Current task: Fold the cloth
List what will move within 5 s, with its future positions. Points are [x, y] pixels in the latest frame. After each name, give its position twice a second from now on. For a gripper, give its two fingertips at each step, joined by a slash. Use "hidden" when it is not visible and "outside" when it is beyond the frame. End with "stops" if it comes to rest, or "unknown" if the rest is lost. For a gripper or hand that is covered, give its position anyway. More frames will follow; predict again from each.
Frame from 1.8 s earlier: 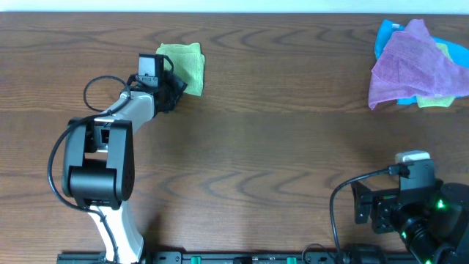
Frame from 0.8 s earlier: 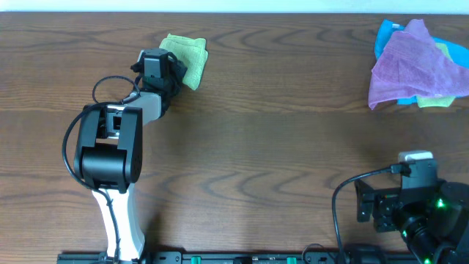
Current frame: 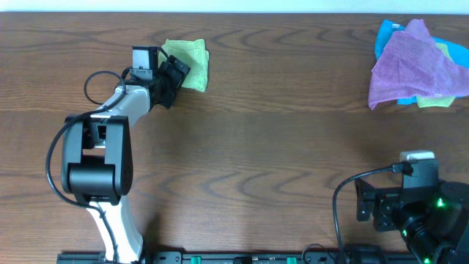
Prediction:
robot's left gripper: [175, 92]/[189, 68] [160, 95]/[180, 72] [137, 101]/[166, 81] [134, 102]/[164, 83] [131, 108]/[162, 89] [130, 108]/[161, 89] [131, 111]/[161, 92] [131, 111]/[161, 92] [131, 113]/[161, 94] [130, 114]/[160, 95] [150, 109]/[168, 80]
robot's right gripper: [356, 179]/[406, 175] [351, 194]/[400, 190] [344, 198]/[392, 188] [344, 198]/[392, 188] [343, 191]/[389, 181] [340, 146]/[385, 136] [318, 197]/[354, 190] stops

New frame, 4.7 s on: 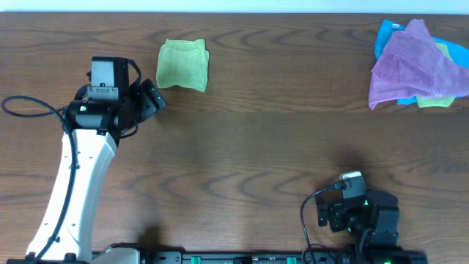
robot's left gripper: [128, 116]/[159, 96] [181, 97]/[190, 66] [207, 109]/[200, 79] [183, 117]/[177, 86] [161, 94]/[162, 62] [160, 88]/[160, 69] [165, 89]/[166, 72] [168, 87]/[168, 86] [163, 59]/[163, 58] [155, 78]/[161, 53] [160, 87]/[169, 59]

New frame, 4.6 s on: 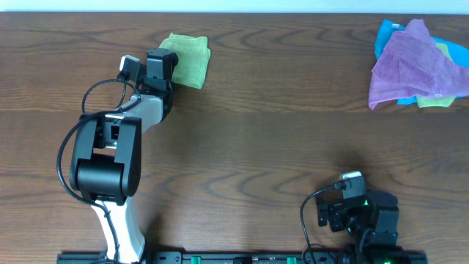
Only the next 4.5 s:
folded green cloth: [184, 60] [184, 60] [184, 60] [183, 59] [169, 59] [151, 60] stops
robot's left gripper: [152, 79]/[160, 51] [164, 90]/[173, 62] [169, 82]/[175, 55] [176, 67]/[176, 65] [153, 69]/[153, 68] [142, 82]/[141, 52] [111, 122]/[128, 91] [101, 162]/[134, 144] [124, 194]/[159, 193] [122, 189]/[158, 188]

